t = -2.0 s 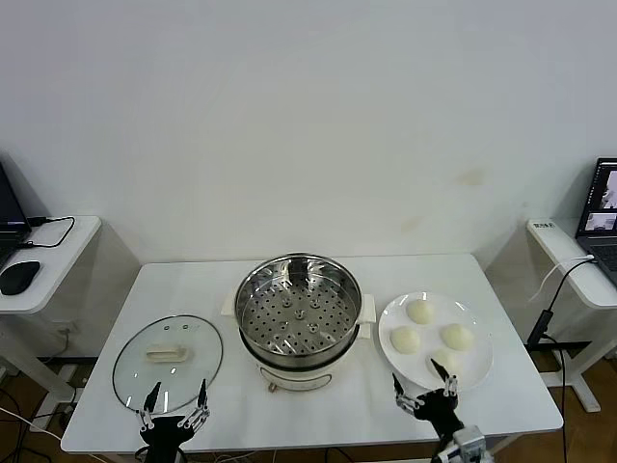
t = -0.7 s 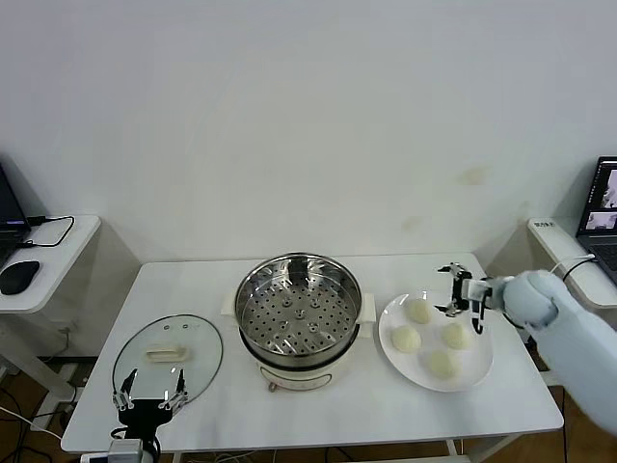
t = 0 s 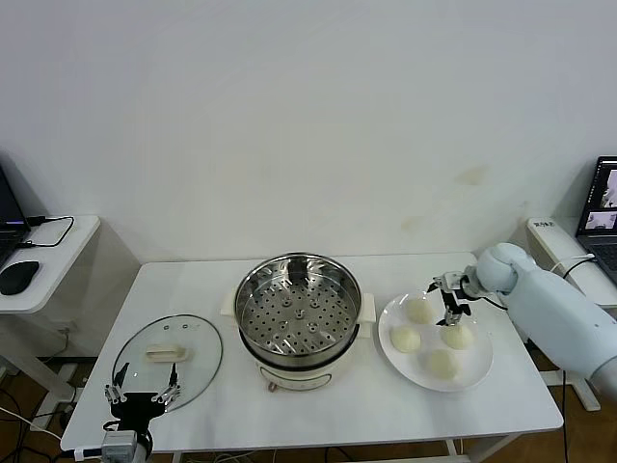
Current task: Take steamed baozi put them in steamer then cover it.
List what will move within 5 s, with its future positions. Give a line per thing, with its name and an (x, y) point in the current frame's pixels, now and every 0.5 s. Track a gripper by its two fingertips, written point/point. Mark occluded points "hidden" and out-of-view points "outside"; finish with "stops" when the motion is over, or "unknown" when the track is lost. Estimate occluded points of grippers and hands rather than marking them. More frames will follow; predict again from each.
white baozi: (419, 311) (419, 311) (421, 303) (423, 295) (409, 263) (346, 254) (301, 268) (293, 282) stops
robot's left gripper: (126, 364)/(172, 364) (122, 362)/(169, 363) (121, 361)/(168, 362) (123, 361)/(169, 362) (124, 359)/(171, 360) (118, 359)/(165, 359) (116, 356)/(164, 356) (116, 354)/(164, 355) (116, 352)/(164, 352) (118, 346)/(166, 348) (116, 345)/(164, 347)
robot's right gripper: (426, 295)/(434, 326) (420, 297)/(428, 325) (419, 300)/(425, 321) (421, 285)/(427, 306) (388, 236)/(395, 260) (315, 241)/(329, 263) (287, 272)/(307, 287) (281, 277)/(305, 289) (284, 258)/(313, 278) (368, 249)/(387, 282) (420, 290)/(433, 325)

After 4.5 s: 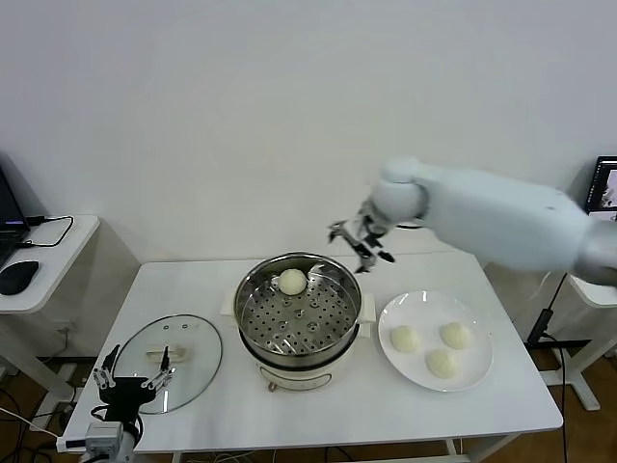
white baozi: (405, 339) (405, 339) (405, 339) (405, 339) (405, 338) (406, 326) (402, 291) (350, 296) (297, 300) (265, 304) (263, 308)
robot's left gripper: (118, 346)/(166, 348) (116, 345)/(164, 347) (111, 349)/(160, 351) (108, 350)/(157, 352) (110, 350)/(158, 351) (112, 347)/(161, 348) (115, 342)/(163, 345) (107, 341)/(156, 342) (109, 338)/(158, 339) (112, 335)/(161, 336) (115, 334)/(164, 335)
robot's right gripper: (368, 249)/(387, 282) (420, 290)/(433, 325) (417, 317)/(429, 350) (404, 321)/(415, 354) (402, 328)/(409, 352) (413, 309)/(419, 333) (388, 256)/(393, 283) (315, 261)/(318, 289) (275, 287)/(277, 314) (267, 289)/(268, 323) (315, 270)/(322, 305)

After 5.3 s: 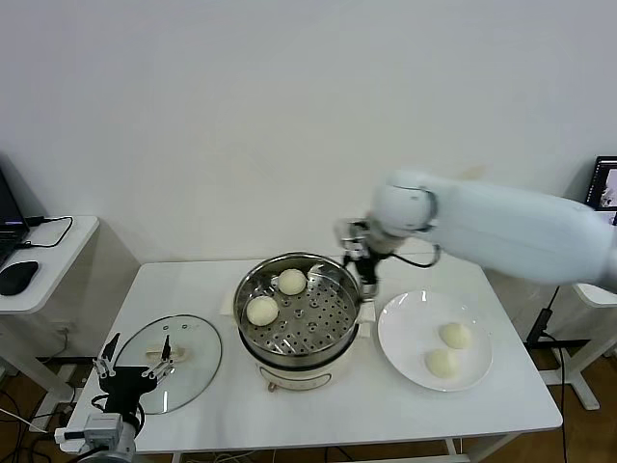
white baozi: (443, 364) (443, 364) (443, 364) (443, 364) (442, 359) (441, 338) (440, 316) (379, 269) (319, 283) (295, 316) (291, 334)
robot's left gripper: (119, 336)/(167, 338) (119, 340)/(168, 341) (117, 344)/(165, 345) (116, 345)/(164, 346) (115, 345)/(163, 346) (116, 344)/(164, 345) (119, 338)/(167, 340) (112, 340)/(161, 341) (105, 342)/(155, 342) stops
robot's right gripper: (372, 275)/(384, 311) (436, 310)/(451, 347) (447, 338)/(462, 375) (446, 347)/(459, 382) (439, 349)/(449, 378) (442, 347)/(449, 369) (432, 293)/(438, 317) (363, 247)/(371, 270) (298, 285)/(316, 304) (284, 320)/(307, 332) (279, 325)/(314, 338)

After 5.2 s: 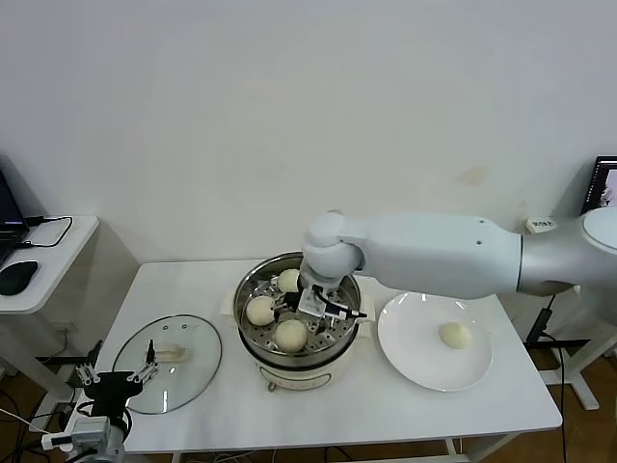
white baozi: (457, 336) (457, 336) (457, 336) (457, 336) (457, 336) (456, 335) (457, 328) (448, 304) (404, 279) (345, 278) (325, 293)
robot's right gripper: (283, 316)/(320, 331) (343, 275)/(371, 304) (428, 283)/(445, 318) (463, 308)/(474, 342) (462, 320)/(471, 351) (459, 324)/(466, 351) (463, 320)/(468, 342) (453, 292)/(457, 314) (401, 252)/(405, 276) (343, 262)/(345, 287) (328, 285)/(330, 309)

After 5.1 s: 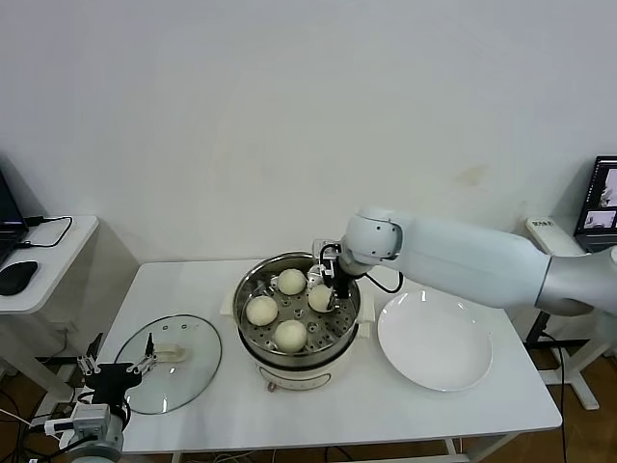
glass lid with cream handle: (168, 364) (168, 364) (168, 364) (168, 364) (168, 364) (168, 364) (168, 364) (168, 364) (167, 362) (165, 362) (154, 359)
robot's left gripper: (101, 335)/(149, 334) (103, 335)/(151, 334) (107, 335)/(155, 334) (106, 335)/(154, 334) (104, 338)/(140, 354) (135, 349)/(148, 371) (151, 338)/(158, 360) (157, 323)/(164, 345) (157, 322)/(164, 341) (159, 331)/(161, 336) (151, 328)/(152, 330)
robot's right gripper: (329, 287)/(330, 311) (329, 271)/(329, 306) (337, 259)/(326, 295) (370, 240)/(341, 267) (454, 285)/(417, 295) (504, 336)/(462, 338) (518, 357)/(475, 357) (517, 367)/(474, 366) (514, 370)/(471, 370) (508, 372)/(466, 372) (504, 371)/(462, 373)

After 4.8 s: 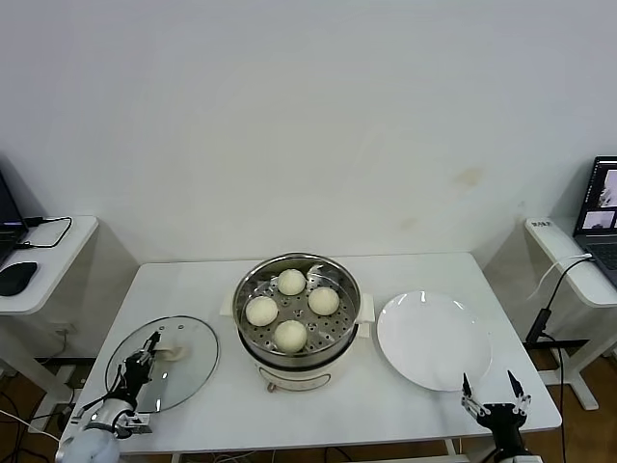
glass lid with cream handle: (162, 364) (143, 351) (145, 327) (187, 306) (234, 293) (272, 292) (292, 298) (296, 301) stops
robot's left gripper: (156, 332)/(157, 334) (133, 318)/(134, 320) (131, 288)/(133, 290) (179, 266)/(181, 269) (224, 254)/(225, 257) (265, 255)/(266, 258) (285, 258)/(286, 261) (291, 265)/(291, 268) (291, 265)/(292, 267) (294, 264)/(295, 269) (290, 257)/(295, 279)
robot's right gripper: (507, 372)/(465, 373) (499, 367)/(457, 371) (486, 365)/(445, 371) (475, 368)/(435, 374) (462, 367)/(423, 373) (454, 368)/(416, 375) (453, 369)/(415, 376) (452, 370)/(414, 378) (451, 372)/(414, 379) stops

